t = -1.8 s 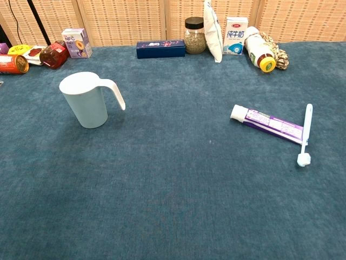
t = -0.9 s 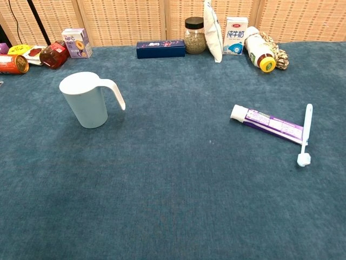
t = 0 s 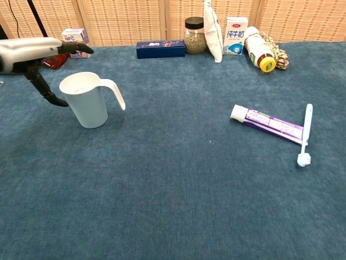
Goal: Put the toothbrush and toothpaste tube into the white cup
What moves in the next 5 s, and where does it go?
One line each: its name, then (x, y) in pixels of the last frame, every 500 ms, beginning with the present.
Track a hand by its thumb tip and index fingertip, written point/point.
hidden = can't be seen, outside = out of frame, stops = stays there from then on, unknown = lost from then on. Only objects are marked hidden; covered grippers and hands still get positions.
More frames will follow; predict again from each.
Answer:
white cup with handle: (89, 99) (96, 93) (105, 86) (155, 96) (169, 103) stops
left robot hand: (68, 105)/(93, 52) (84, 102)/(106, 70) (94, 96)/(117, 60) (143, 108)/(168, 69) (158, 116)/(180, 77) (130, 104)/(158, 47) (72, 88)/(100, 16) outside outside outside outside
right robot hand: outside outside outside outside outside outside outside (345, 114)/(331, 42) (305, 124)/(294, 64) (274, 127)/(264, 80) (296, 126)/(270, 85)

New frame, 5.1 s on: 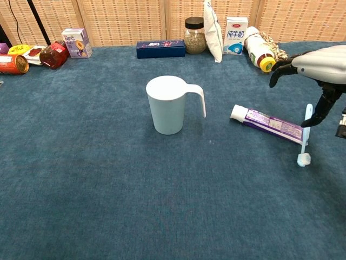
right robot hand: (302, 126)/(271, 86) (305, 132)/(274, 107) (306, 135)/(282, 114) (304, 136)/(282, 116) (297, 131)/(284, 120) (300, 129)/(290, 120) (310, 131)/(299, 122) (311, 135)/(300, 126) (306, 138)/(296, 130) (303, 140)/(295, 133) (308, 139)/(298, 132)

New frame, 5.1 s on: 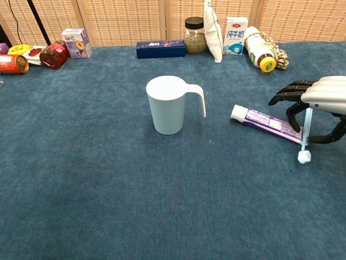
light blue toothbrush: (306, 134) (306, 135) (312, 137) (310, 125) (308, 98) (287, 49) (239, 15) (191, 22) (177, 40) (181, 62) (184, 91)
right robot hand: (309, 139)/(298, 131) (312, 139)/(302, 131) (315, 141)/(307, 134) (310, 130)/(307, 122) (303, 105)/(303, 96) (280, 58)/(282, 47) (235, 22)/(238, 10) (189, 27)/(193, 16) (171, 51)/(175, 41) (178, 64)/(177, 52) (203, 73)/(186, 50)

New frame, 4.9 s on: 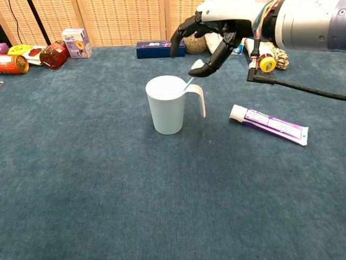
purple toothpaste tube: (269, 125) (269, 125) (269, 125) (269, 125) (269, 125) (269, 123) (269, 120) (269, 117) (276, 96) (290, 43) (255, 21)
right robot hand: (189, 73)/(173, 56) (258, 70)/(238, 29) (292, 85)/(272, 31) (277, 115)/(263, 63) (271, 126)/(259, 75) (271, 130)/(261, 83) (272, 129)/(265, 96) (268, 126)/(268, 108) (273, 104)/(277, 88) (287, 52)/(291, 34) (260, 27)/(259, 10)

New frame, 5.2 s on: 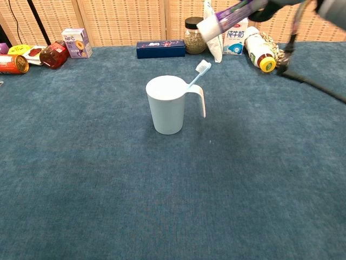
light blue toothbrush: (186, 90) (186, 90) (186, 90) (186, 90) (186, 90) (185, 90) (185, 90) (185, 90) (183, 90) (178, 89) (185, 92)
purple toothpaste tube: (241, 12) (191, 32) (188, 43) (187, 48) (174, 55) (149, 39) (151, 34) (163, 46) (170, 63) (154, 90) (171, 90)
right robot hand: (249, 17)/(246, 1) (201, 33)/(188, 20) (195, 45)/(180, 32) (192, 43)/(177, 38) (185, 25)/(168, 48) (174, 10)/(151, 28) (175, 0)/(152, 20) (184, 2)/(157, 25) (194, 6)/(143, 18) (182, 0)/(123, 16) outside

